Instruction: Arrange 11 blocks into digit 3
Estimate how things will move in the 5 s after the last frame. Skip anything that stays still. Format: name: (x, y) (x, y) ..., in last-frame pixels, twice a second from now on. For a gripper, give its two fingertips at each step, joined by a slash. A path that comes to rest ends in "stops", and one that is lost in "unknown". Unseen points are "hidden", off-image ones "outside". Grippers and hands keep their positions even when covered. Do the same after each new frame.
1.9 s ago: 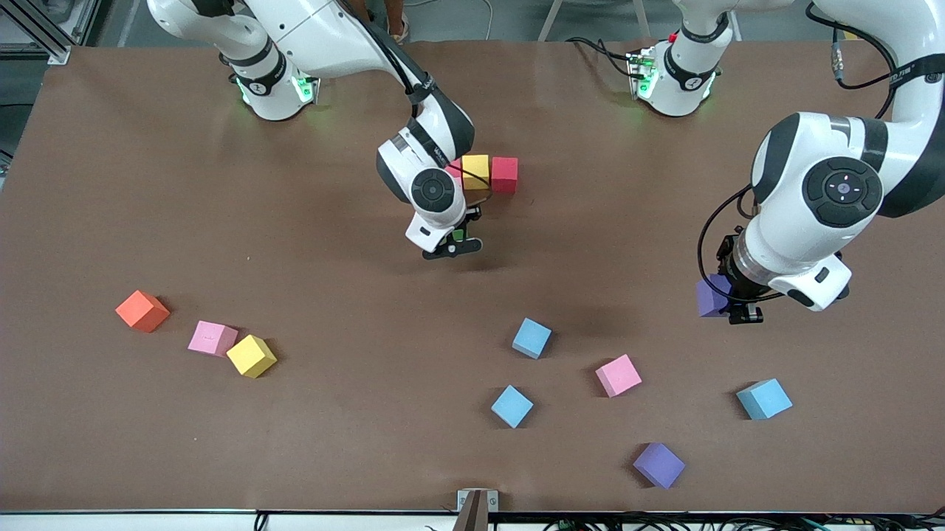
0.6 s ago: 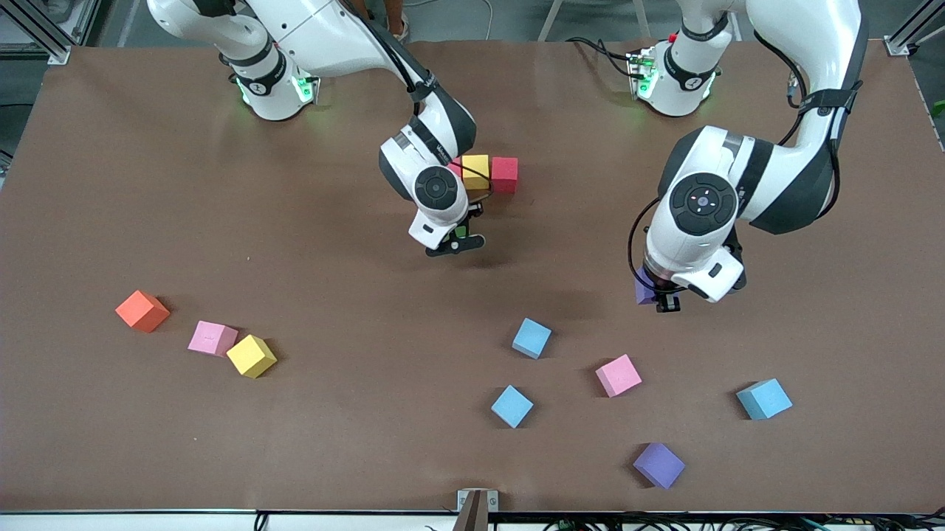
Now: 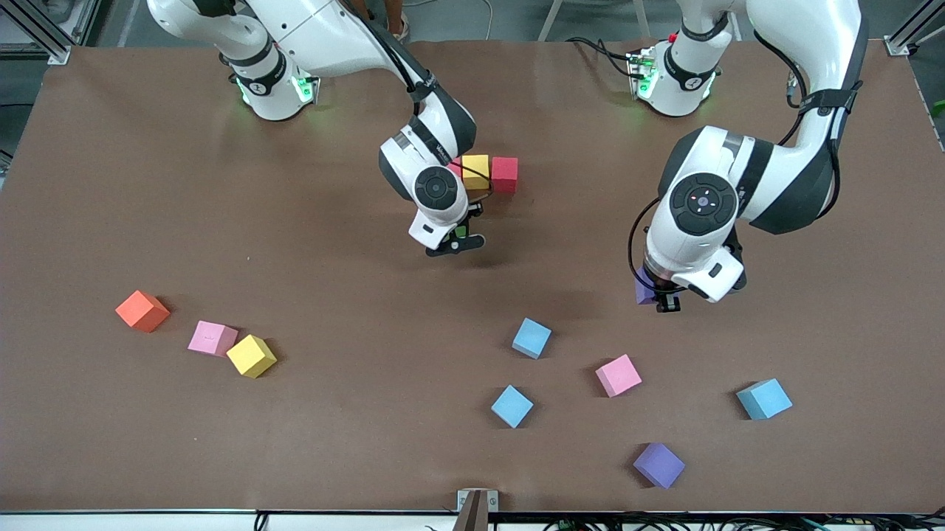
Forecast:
purple block: (650, 288) (650, 288) (650, 288) (650, 288) (639, 279) (623, 265) (539, 223) (520, 220) (495, 218) (482, 217) (476, 217)
robot's left gripper: (657, 299)/(653, 273) (657, 299)/(653, 272) (659, 299)/(654, 273) (657, 299)/(653, 272) (654, 296)/(650, 270) (602, 261)/(598, 237) (556, 242)/(552, 220) (515, 226)/(512, 206) (494, 227)/(492, 208) (480, 224)/(479, 205) (478, 225)/(477, 206)
robot's right gripper: (448, 219)/(461, 217) (447, 219)/(460, 216) (445, 219)/(460, 216) (433, 221)/(468, 214) (426, 238)/(465, 234) (296, 290)/(335, 304) (233, 310)/(270, 325) (245, 327)/(277, 348) (243, 326)/(271, 351) (236, 338)/(261, 365) (230, 342)/(255, 369)

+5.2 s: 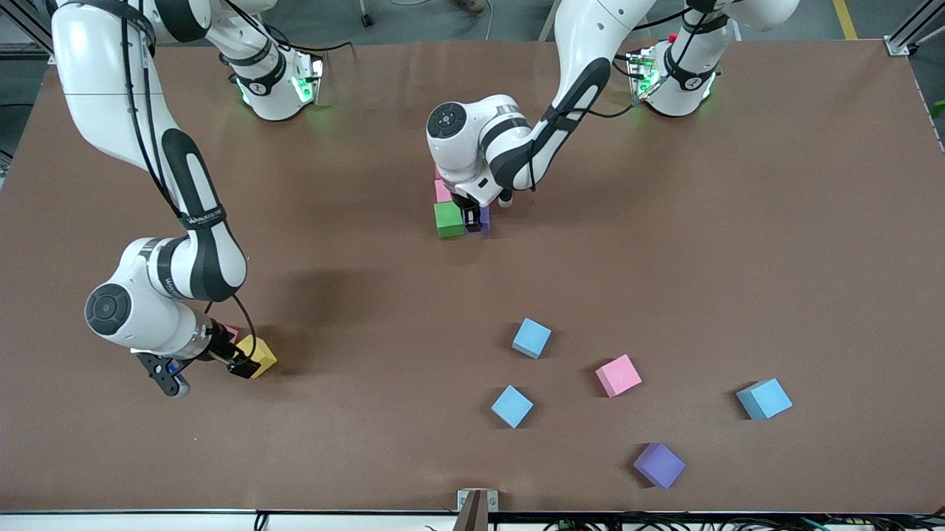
yellow block: (253, 355) (253, 355) (254, 354) (253, 353) (258, 348) (290, 329) (346, 307) (387, 290) (429, 266) (435, 260) (442, 255)
robot's left gripper: (476, 227)/(475, 208) (475, 229)/(474, 206) (473, 222)/(473, 190) (474, 221)/(475, 187) (522, 265)/(531, 228) (548, 296)/(575, 265) (573, 313)/(610, 294) (594, 354)/(631, 339) (598, 377)/(635, 364) (601, 384)/(637, 371) (609, 388)/(631, 379)
robot's right gripper: (232, 340)/(256, 367) (236, 338)/(260, 366) (238, 342)/(262, 369) (242, 346)/(261, 364) (245, 348)/(259, 355) (282, 328)/(298, 330) (332, 309)/(347, 307) (380, 288)/(394, 287) (427, 270)/(441, 268) (434, 267)/(446, 264) (439, 256)/(451, 253)

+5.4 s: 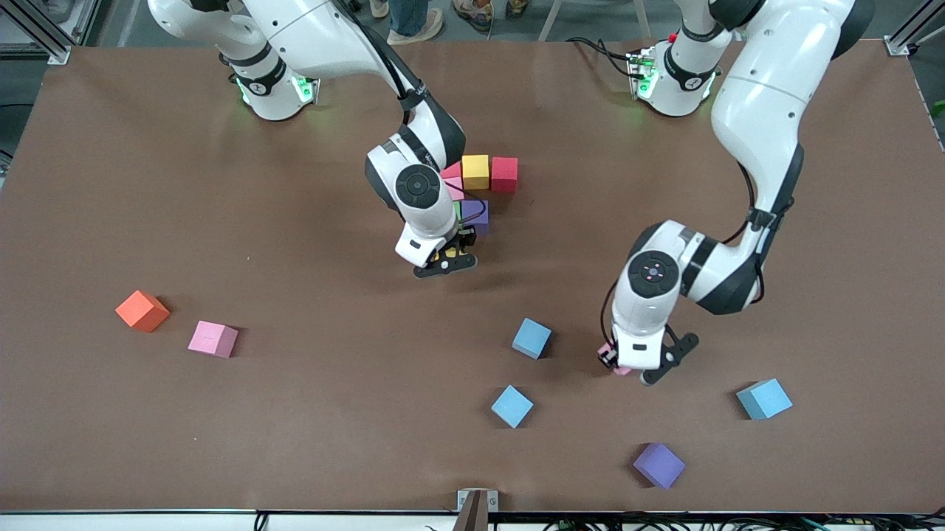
pink block: (619, 357) (593, 318) (568, 280) (545, 245) (536, 232) (534, 224) (533, 219) (531, 217) (528, 216) (522, 216) (517, 217)
robot's left gripper: (615, 366)/(632, 351) (583, 301)/(591, 280) (564, 269)/(563, 247) (551, 251)/(547, 230) (541, 238)/(538, 217) (537, 231)/(535, 211) (536, 229)/(533, 209) (532, 227)/(530, 207) (533, 224)/(531, 205) (526, 226)/(527, 207) (518, 224)/(520, 206)
robot's right gripper: (444, 253)/(455, 250) (444, 253)/(455, 251) (444, 253)/(455, 250) (444, 251)/(455, 248) (444, 249)/(456, 246) (442, 247)/(458, 243) (431, 248)/(468, 239) (424, 253)/(462, 245) (369, 287)/(412, 286) (262, 329)/(305, 333) (211, 334)/(252, 340)

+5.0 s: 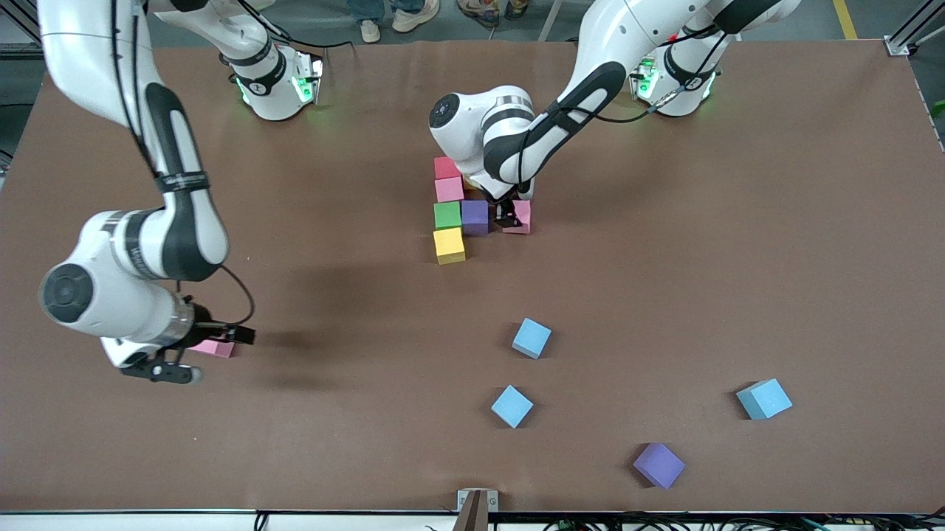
robot's right gripper: (207, 335)/(248, 340) (174, 334)/(213, 338) (180, 332)/(218, 336) (187, 334)/(224, 338) (193, 337)/(227, 342) (202, 338)/(225, 341) (208, 339)/(223, 341) (215, 337)/(228, 338) stops

